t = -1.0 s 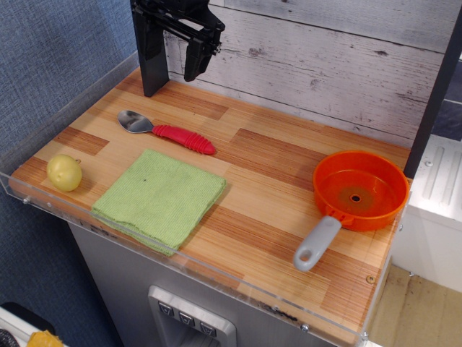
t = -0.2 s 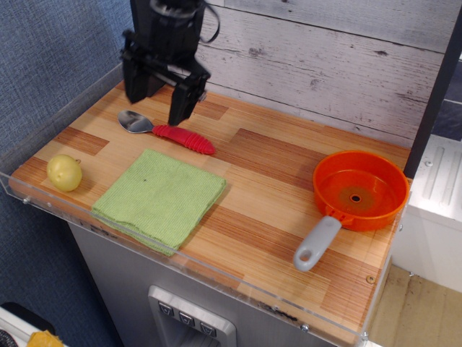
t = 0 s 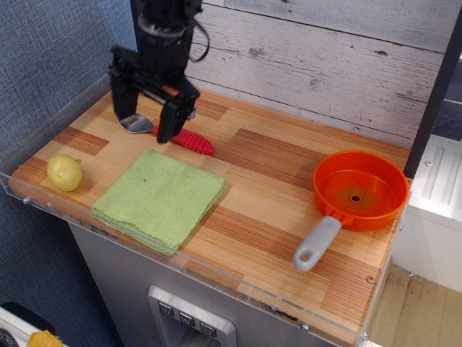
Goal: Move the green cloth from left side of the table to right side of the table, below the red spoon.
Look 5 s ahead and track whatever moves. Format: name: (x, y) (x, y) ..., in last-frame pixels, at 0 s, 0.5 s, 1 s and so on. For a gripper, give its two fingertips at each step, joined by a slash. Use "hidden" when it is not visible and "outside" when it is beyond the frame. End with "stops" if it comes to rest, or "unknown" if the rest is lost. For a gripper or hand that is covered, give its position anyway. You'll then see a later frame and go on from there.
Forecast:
green cloth: (160, 200) (160, 200) (161, 200) (181, 203) (215, 207) (237, 194) (252, 174) (265, 156) (274, 145) (274, 144) (276, 139)
black gripper: (123, 119)/(162, 142) (126, 164)/(166, 189) (135, 192)/(172, 217) (155, 193)/(193, 218) (188, 194)/(228, 219) (212, 186)/(251, 209) (227, 169)/(264, 190) (241, 152)/(277, 171) (250, 141)/(287, 159) (247, 128)/(285, 147) (248, 80)/(290, 99)

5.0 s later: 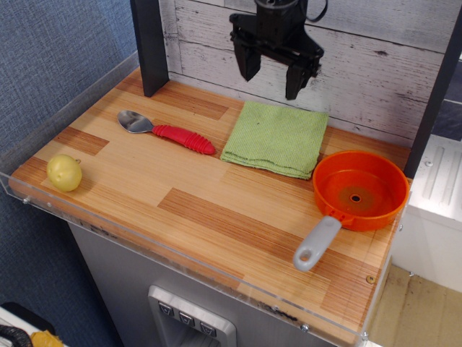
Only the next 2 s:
black gripper: (248, 80)/(290, 99) (238, 88)/(284, 112) (225, 103)/(278, 134) (224, 134)/(285, 170) (232, 163)/(303, 202)

